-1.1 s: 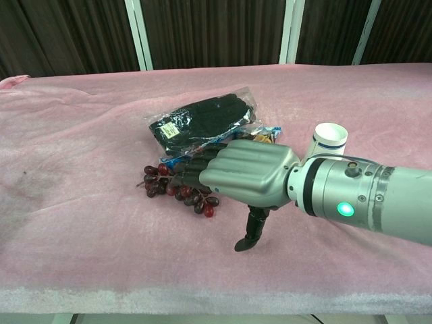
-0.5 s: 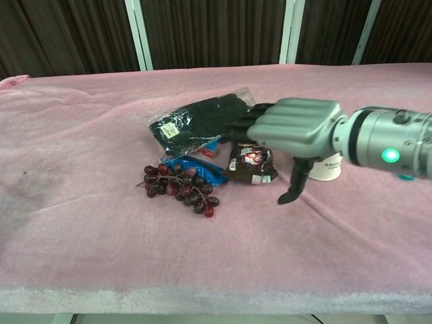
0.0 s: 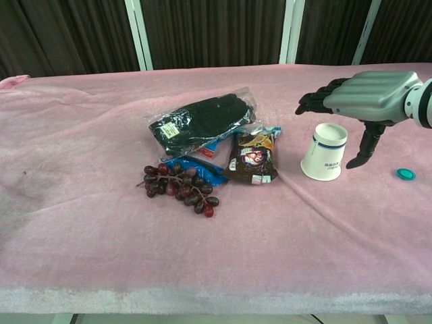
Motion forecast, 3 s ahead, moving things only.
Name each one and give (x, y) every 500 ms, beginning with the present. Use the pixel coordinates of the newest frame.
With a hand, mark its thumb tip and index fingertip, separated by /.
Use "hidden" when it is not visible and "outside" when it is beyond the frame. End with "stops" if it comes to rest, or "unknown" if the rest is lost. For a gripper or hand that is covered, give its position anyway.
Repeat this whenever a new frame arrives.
white paper cup with blue stripe: (325, 153) (325, 152) (339, 147) (392, 139) (418, 158) stops
five-fingered robot hand: (348, 167)/(297, 113) (340, 165)/(310, 130) (349, 151)/(329, 127) (408, 145)/(382, 119) (431, 165)/(407, 135) (431, 162)/(399, 114) (431, 131)/(426, 81)

